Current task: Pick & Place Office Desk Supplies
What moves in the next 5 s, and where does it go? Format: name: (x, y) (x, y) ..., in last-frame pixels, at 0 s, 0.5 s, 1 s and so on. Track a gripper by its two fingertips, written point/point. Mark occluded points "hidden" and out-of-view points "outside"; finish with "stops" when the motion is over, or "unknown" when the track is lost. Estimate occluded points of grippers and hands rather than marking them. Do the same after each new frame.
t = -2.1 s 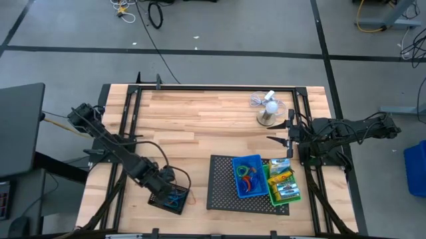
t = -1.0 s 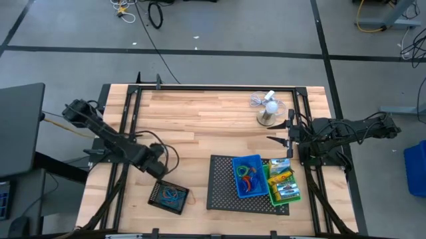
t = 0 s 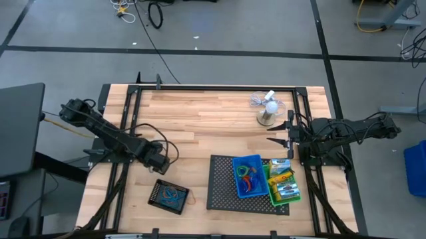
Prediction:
black basket with cables: (168, 197) (168, 197) (168, 197) (168, 197) (168, 197) (168, 197) (168, 197) (169, 196) (169, 187) (168, 176) (168, 173)
robot's left gripper: (151, 163)/(158, 167) (161, 161)/(161, 161) (171, 156)/(171, 156) (168, 178)/(168, 178) (168, 199)/(169, 199) (170, 194)/(171, 201) (173, 189)/(174, 196) (174, 192)/(174, 192) (171, 183)/(171, 183) (169, 167)/(169, 167) (175, 176)/(175, 176)

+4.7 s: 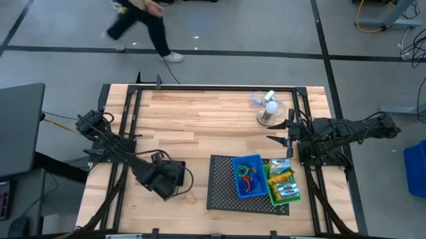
robot's left gripper: (172, 170)/(172, 170) (181, 185)/(181, 188) (189, 195)/(189, 205) (192, 203)/(191, 212) (191, 201)/(190, 210) (192, 201)/(192, 203) (189, 201)/(189, 201) (181, 186)/(181, 186) (172, 181)/(172, 181) (173, 177)/(174, 182) (170, 171)/(173, 181)

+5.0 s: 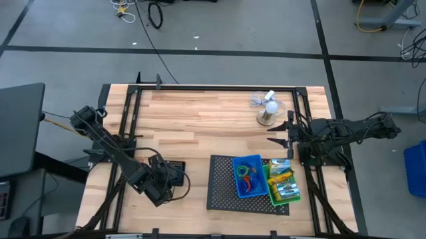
black basket with cables: (168, 173) (168, 173) (168, 173) (168, 173) (168, 173) (167, 171) (166, 168) (167, 170) (171, 171) (174, 172) (176, 173)
robot's left gripper: (170, 171)/(173, 181) (167, 171)/(170, 181) (161, 163)/(163, 169) (149, 154)/(150, 154) (157, 155)/(157, 155) (158, 159)/(158, 159) (158, 161)/(158, 161) (164, 177)/(164, 177) (180, 180)/(180, 180) (191, 171)/(191, 171) (201, 156)/(201, 156)

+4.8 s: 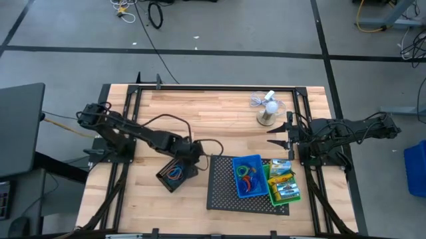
black basket with cables: (176, 173) (176, 173) (176, 173) (177, 172) (178, 170) (176, 167) (177, 163) (186, 160) (201, 161) (212, 168) (216, 173)
robot's left gripper: (199, 162)/(199, 162) (191, 171)/(190, 172) (172, 179)/(170, 186) (167, 179)/(164, 190) (170, 178)/(168, 185) (175, 183)/(175, 183) (178, 176)/(178, 176) (186, 174)/(186, 174) (203, 176)/(203, 177) (212, 187)/(212, 187) (217, 193)/(217, 193)
robot's right gripper: (266, 141)/(266, 133) (266, 141)/(266, 133) (266, 138)/(266, 130) (266, 137)/(266, 129) (266, 137)/(266, 129) (266, 138)/(266, 130) (266, 138)/(266, 130) (266, 136)/(266, 128) (269, 133)/(270, 124) stops

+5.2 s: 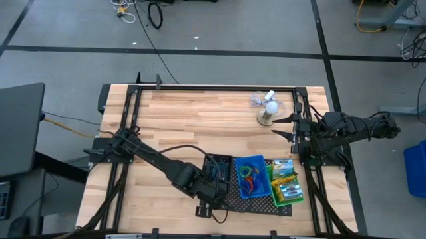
robot's left gripper: (216, 193)/(216, 194) (219, 191)/(219, 191) (221, 191)/(221, 191) (224, 190)/(224, 190) (222, 194)/(222, 197) (223, 191)/(221, 200) (220, 190)/(218, 200) (210, 163)/(210, 174) (164, 129)/(167, 142) (148, 134)/(149, 145) (154, 146)/(155, 155)
robot's right gripper: (270, 130)/(271, 122) (270, 130)/(271, 121) (272, 128)/(273, 119) (272, 128)/(273, 119) (272, 128)/(273, 119) (272, 129)/(273, 120) (272, 129)/(273, 120) (273, 130)/(273, 121) (317, 130)/(314, 121) (285, 142)/(283, 134) (282, 143)/(279, 136)

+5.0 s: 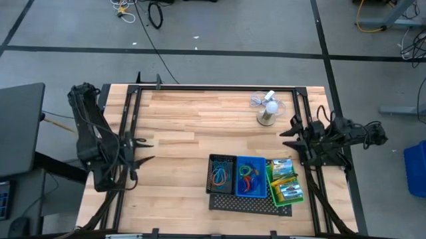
robot's left gripper: (154, 146)/(155, 155) (152, 143)/(154, 152) (152, 151)/(152, 159) (153, 152)/(154, 161) (163, 120)/(170, 123) (152, 114)/(159, 119) (148, 112)/(154, 115) (143, 107)/(150, 109) (140, 104)/(148, 106) (138, 103)/(144, 103) (132, 102)/(137, 100)
robot's right gripper: (282, 143)/(279, 136) (283, 137)/(281, 130) (281, 140)/(279, 134) (281, 141)/(279, 135) (281, 142)/(280, 136) (292, 135)/(291, 129) (280, 152)/(278, 147) (269, 154)/(268, 148) stops

